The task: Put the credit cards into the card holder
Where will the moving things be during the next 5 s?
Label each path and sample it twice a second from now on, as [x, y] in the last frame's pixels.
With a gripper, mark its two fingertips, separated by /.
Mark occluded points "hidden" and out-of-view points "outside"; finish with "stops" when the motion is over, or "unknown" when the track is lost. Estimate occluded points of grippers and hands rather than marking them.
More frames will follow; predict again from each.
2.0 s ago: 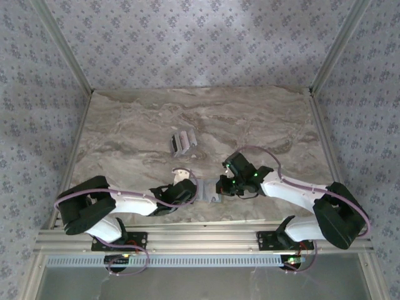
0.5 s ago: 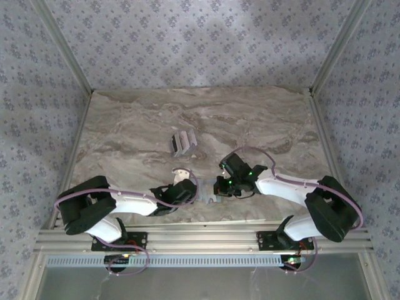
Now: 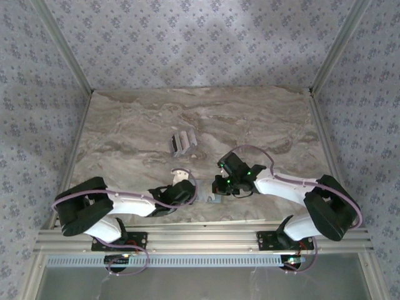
robot's left gripper: [185, 187]/[193, 188] [179, 191]/[188, 193] [189, 188]/[197, 191] [188, 189]/[197, 192] [192, 189]/[200, 191] [193, 188]/[201, 190] [191, 189]/[198, 191] [177, 188]/[188, 190] [180, 186]/[193, 189] [184, 186]/[195, 188] [185, 186]/[193, 188]

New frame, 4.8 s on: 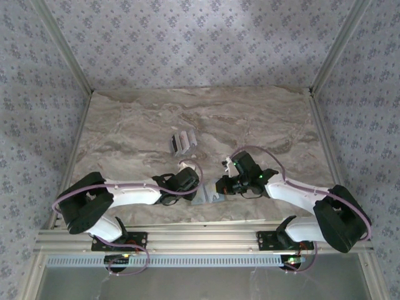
white and yellow credit card: [216, 189] [216, 190] [213, 193] [213, 194] [211, 191] [210, 190] [210, 189] [209, 189] [207, 190] [204, 192] [202, 193]
robot's left gripper: [185, 186]/[193, 188] [186, 186]/[193, 188] [186, 185]/[193, 187] [186, 185]/[194, 188] [180, 188]/[192, 191] [177, 190]/[191, 193] [179, 193]/[189, 195] [181, 193]/[187, 194] [182, 192]/[188, 193] stops
robot's right gripper: [215, 189]/[216, 189] [215, 190]/[215, 190] [215, 194]/[215, 194] [214, 196]/[214, 196] [212, 191]/[212, 191] [211, 188]/[211, 188] [212, 188]/[212, 188] [212, 189]/[212, 189] [209, 189]/[209, 189] [206, 192]/[206, 192] [204, 193]/[204, 193]

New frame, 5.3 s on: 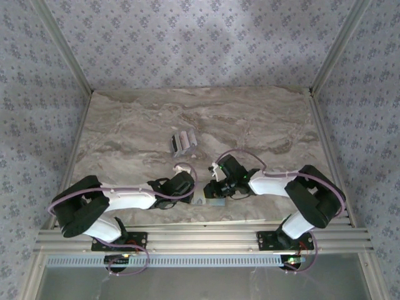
robot's right gripper: [204, 195]/[206, 195] [208, 192]/[215, 190] [214, 186]/[220, 184] [215, 187]/[222, 185] [217, 186]/[218, 186] [217, 184]/[217, 184] [213, 185]/[214, 185] [205, 186]/[208, 185] [214, 186]/[223, 184] [217, 192]/[225, 190] [219, 192]/[220, 192]

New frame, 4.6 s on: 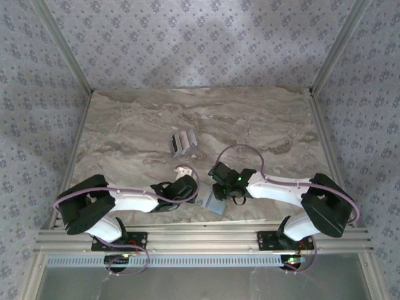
robot's left gripper: [189, 188]/[195, 189] [190, 190]/[195, 190] [189, 194]/[195, 194] [189, 198]/[195, 199] stops
robot's right gripper: [218, 192]/[224, 190] [219, 191]/[220, 191] [216, 187]/[221, 186] [221, 191]/[227, 189] [222, 189]/[223, 188] [217, 187]/[218, 187] [205, 190]/[208, 189] [202, 190]/[211, 188] [203, 191]/[215, 188] [205, 194]/[218, 190] [208, 197]/[222, 193]

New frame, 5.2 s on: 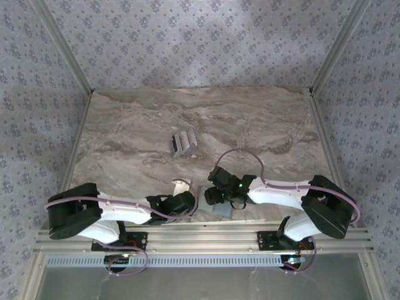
light blue card holder: [214, 202] [215, 202] [216, 202] [217, 202] [220, 203] [222, 204] [221, 203] [216, 199] [209, 190] [205, 187] [205, 187]
robot's left gripper: [187, 198]/[195, 200] [185, 199]/[192, 200] [187, 198]/[194, 200] [197, 198]/[203, 199] [206, 199]/[211, 202] [212, 202]/[217, 205] [216, 204]/[221, 207] [213, 198]/[218, 200] [204, 188]/[210, 189] [178, 177]/[188, 178] [152, 172]/[163, 169]
robot's right gripper: [209, 197]/[222, 193] [220, 196]/[223, 196] [222, 196]/[223, 196] [223, 196]/[223, 196] [222, 196]/[229, 194] [231, 190]/[242, 190] [237, 198]/[245, 199] [235, 191]/[236, 192] [222, 170]/[231, 171] [207, 151]/[223, 151] [190, 136]/[200, 135]

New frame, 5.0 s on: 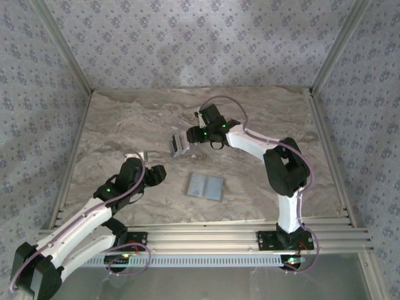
pale credit card: [192, 139] [192, 139] hidden hidden hidden hidden hidden hidden hidden hidden [216, 189]
robot's left gripper: [152, 172]/[163, 169] [153, 172]/[164, 169] [155, 172]/[165, 168] [156, 173]/[166, 169] [158, 172]/[168, 168] [158, 171]/[169, 167] [159, 171]/[170, 168] [169, 178]/[181, 176] [184, 181]/[196, 184] [186, 184]/[197, 187] [184, 186]/[195, 189]
robot's right gripper: [190, 136]/[200, 135] [189, 137]/[196, 137] [188, 139]/[194, 138] [189, 139]/[194, 138] [185, 140]/[190, 139] [188, 139]/[189, 138] [191, 133]/[192, 133] [206, 137]/[206, 137] [219, 175]/[219, 175] [219, 185]/[219, 185] [216, 188]/[217, 188]

